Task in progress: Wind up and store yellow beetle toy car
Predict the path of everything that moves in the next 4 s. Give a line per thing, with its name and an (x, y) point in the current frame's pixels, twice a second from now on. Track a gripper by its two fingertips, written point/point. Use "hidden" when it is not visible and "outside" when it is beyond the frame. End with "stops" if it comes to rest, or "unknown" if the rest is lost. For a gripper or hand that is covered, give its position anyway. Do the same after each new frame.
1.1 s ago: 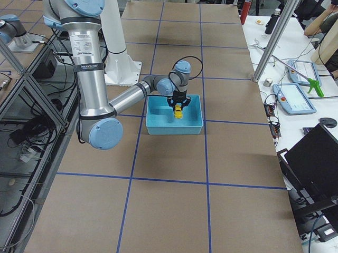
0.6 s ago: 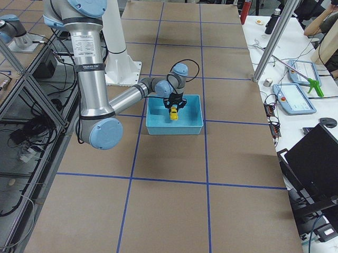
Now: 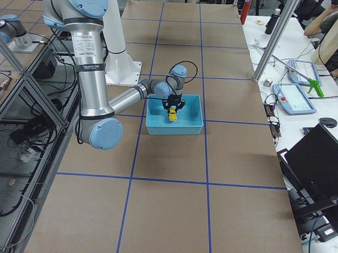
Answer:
robot's right gripper: (169, 113)/(175, 113) (166, 111)/(179, 111) (170, 103)/(184, 103) (180, 96)/(195, 101) (191, 109)/(201, 121) (187, 142)/(189, 160) (184, 152)/(185, 170) (184, 153)/(184, 171) (181, 156)/(182, 174)

